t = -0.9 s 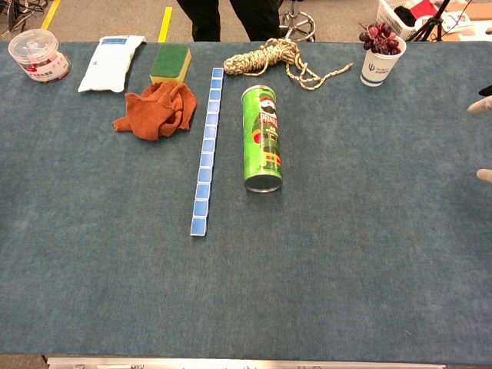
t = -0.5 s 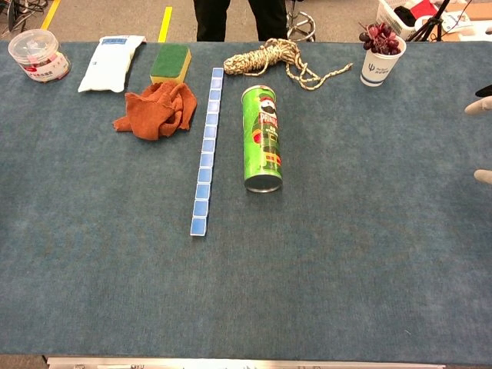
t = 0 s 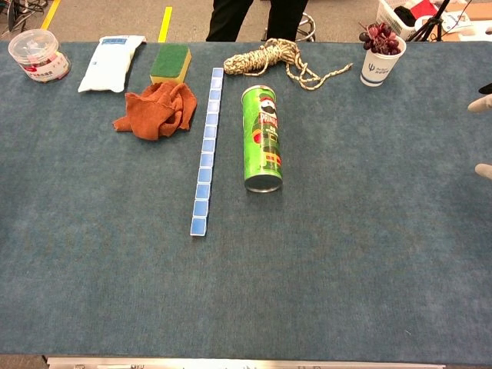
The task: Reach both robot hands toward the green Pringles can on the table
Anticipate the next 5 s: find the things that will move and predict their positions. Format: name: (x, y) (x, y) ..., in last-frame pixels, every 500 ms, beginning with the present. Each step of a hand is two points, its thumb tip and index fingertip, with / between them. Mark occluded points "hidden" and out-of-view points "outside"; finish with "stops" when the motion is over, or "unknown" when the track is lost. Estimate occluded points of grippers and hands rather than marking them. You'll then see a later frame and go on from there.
left robot hand: outside outside outside outside outside outside outside (0, 81)/(14, 54) (0, 91)/(22, 69) (0, 113)/(31, 97) (0, 135)/(43, 123)
right robot hand: (477, 168)/(469, 108) (480, 155)/(470, 91) (489, 148)/(470, 91) (490, 137)/(469, 89) (490, 125)/(469, 76) (490, 126)/(456, 80) (465, 117)/(397, 74) (396, 111)/(321, 78) (359, 125)/(279, 101) (341, 143)/(257, 123) (339, 150)/(256, 132)

